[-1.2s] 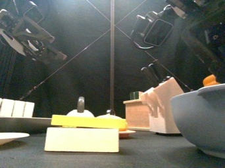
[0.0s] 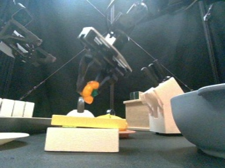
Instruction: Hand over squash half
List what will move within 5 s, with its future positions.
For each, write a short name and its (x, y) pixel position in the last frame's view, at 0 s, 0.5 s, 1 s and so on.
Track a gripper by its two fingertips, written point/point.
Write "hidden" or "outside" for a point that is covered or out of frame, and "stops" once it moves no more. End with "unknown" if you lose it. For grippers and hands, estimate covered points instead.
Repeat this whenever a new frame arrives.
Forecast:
orange squash half: (90, 92) (77, 104) (65, 116) (58, 123) stops
left gripper: (41, 42)/(55, 60) (41, 42)/(55, 60) (41, 42)/(55, 60) (41, 42)/(55, 60) (41, 43)/(55, 60) (40, 45)/(53, 62) (40, 45)/(53, 62) (39, 46)/(53, 64) (37, 57)/(52, 72) (41, 74)/(55, 86) (44, 90)/(58, 97)
right gripper: (79, 93)/(94, 89) (77, 95)/(93, 97) (74, 98)/(93, 105) (68, 99)/(89, 109) (57, 99)/(80, 110) (56, 101)/(82, 112) (80, 108)/(100, 112) (84, 113)/(106, 117) (83, 110)/(104, 113) (85, 97)/(105, 102) (92, 84)/(108, 91)

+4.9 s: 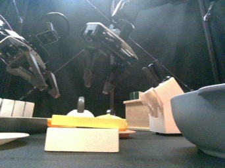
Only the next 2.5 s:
left gripper: (44, 88)/(57, 96) (46, 95)/(58, 101) (54, 118)/(64, 118) (53, 122)/(61, 120) (52, 125)/(61, 122) (52, 126)/(61, 122)
right gripper: (88, 86)/(105, 93) (107, 76)/(120, 83) (109, 53)/(116, 68) (116, 42)/(117, 61) (122, 40)/(122, 59) (128, 41)/(127, 61)

